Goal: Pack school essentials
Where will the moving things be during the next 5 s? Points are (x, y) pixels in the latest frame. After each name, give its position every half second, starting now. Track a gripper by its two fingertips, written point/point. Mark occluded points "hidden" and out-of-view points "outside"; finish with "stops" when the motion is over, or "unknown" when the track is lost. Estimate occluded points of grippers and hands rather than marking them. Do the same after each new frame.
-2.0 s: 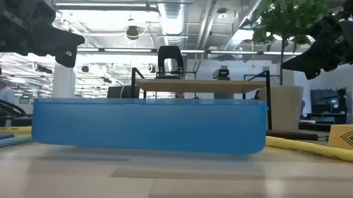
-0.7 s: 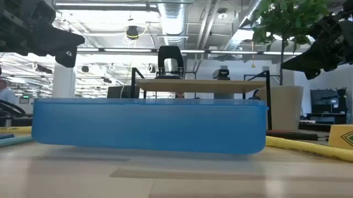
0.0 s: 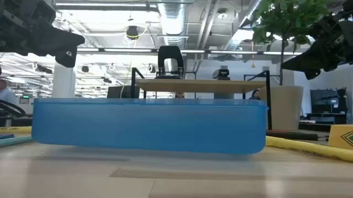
robot's right gripper: (282, 70)/(281, 71) (282, 70)/(281, 71) (282, 70)/(281, 71) (282, 68)/(281, 69) (278, 43)/(278, 44) (283, 9)/(282, 11) (262, 11)/(261, 17) (269, 14)/(267, 23) (279, 42)/(278, 49) (293, 77)/(294, 82) (306, 108)/(303, 111)

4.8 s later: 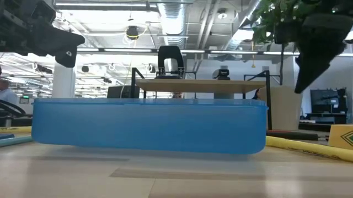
black and red scissors: (310, 136) (310, 136) (310, 136) (310, 136) (310, 136) (309, 136) (309, 129) (295, 112) (305, 134) stops
robot's right gripper: (299, 95)/(298, 98) (310, 128)/(308, 126) (294, 128)/(295, 127) (302, 147)/(301, 141) (306, 153)/(303, 144) (306, 149)/(305, 146) (310, 135)/(309, 133) (295, 116)/(295, 116) (279, 88)/(278, 89) (286, 111)/(285, 109) (318, 136)/(314, 133)

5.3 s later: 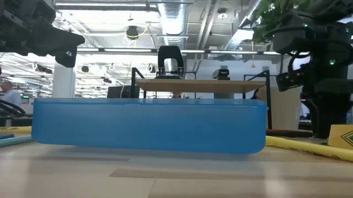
blue plastic pencil box: (149, 125) (149, 125) (149, 125) (149, 125) (149, 125) (148, 127) (141, 134) stops
black and red scissors: (305, 134) (305, 134) (302, 130) (286, 109) (237, 56) (168, 48) (145, 96) stops
robot's right gripper: (323, 146)/(317, 142) (321, 148)/(319, 146) (316, 140)/(315, 139) (301, 119)/(300, 119) (248, 66)/(248, 66) (181, 60)/(181, 61) (186, 111)/(185, 111) (191, 76)/(187, 81) (178, 60)/(167, 78) (172, 94)/(164, 102) (162, 95)/(157, 107)

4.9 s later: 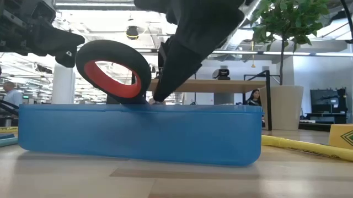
blue plastic pencil box: (141, 134) (141, 134) (141, 134) (145, 134) (145, 134) (156, 134) (154, 134) (154, 134) (157, 131) (170, 132) (183, 130)
black and red scissors: (145, 96) (145, 96) (146, 97) (149, 98) (143, 104) (148, 111) (159, 109) (167, 109) (176, 123) (180, 139) (182, 139)
yellow marker: (310, 148) (310, 148) (310, 148) (310, 148) (310, 148) (310, 148) (310, 148) (310, 148) (310, 148) (304, 148) (293, 148)
robot's right gripper: (165, 97)/(159, 108) (159, 108)/(155, 116) (170, 130)/(163, 131) (174, 156)/(168, 153) (174, 156)/(169, 154) (178, 144)/(176, 144) (184, 130)/(183, 130) (197, 129)/(196, 130) (210, 123)/(206, 130) (229, 127)/(223, 126) (230, 97)/(227, 96)

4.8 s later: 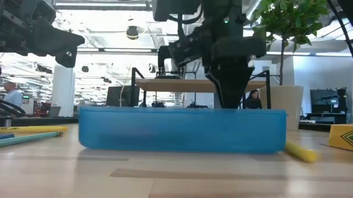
yellow marker: (26, 130) (26, 130) (26, 130) (26, 130) (26, 130) (26, 130) (26, 130) (26, 130) (26, 130) (50, 108) (89, 72)
robot's left gripper: (82, 41)/(82, 41) (82, 41)/(82, 41) (82, 41)/(82, 41) (86, 42)/(86, 42) (83, 51)/(83, 51) (79, 90)/(79, 89) (55, 109)/(51, 106) (21, 124)/(12, 126) (20, 135)/(12, 139) (22, 130)/(22, 130) (66, 94)/(66, 94)
robot's right gripper: (235, 122)/(232, 119) (227, 43)/(224, 47) (271, 34)/(266, 44) (264, 21)/(258, 34) (245, 30)/(242, 40) (240, 21)/(237, 32) (240, 21)/(237, 32) (241, 19)/(238, 30) (240, 17)/(237, 29) (240, 17)/(237, 28) (237, 17)/(234, 28)

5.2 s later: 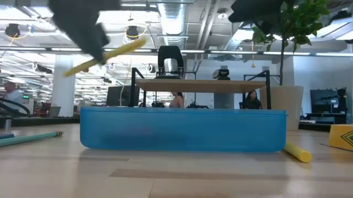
yellow marker: (104, 58) (162, 79) (168, 125) (168, 128) (168, 130) stops
robot's left gripper: (104, 62)/(104, 62) (157, 88)/(157, 88) (163, 110)/(160, 110) (139, 60)/(133, 57) (72, 59)/(65, 50) (30, 110)/(25, 107) (17, 109)/outside (14, 107)/outside (9, 135)/outside (0, 149)/outside outside
robot's right gripper: (234, 14)/(232, 25) outside outside outside/(241, 0) outside/(235, 9) stops

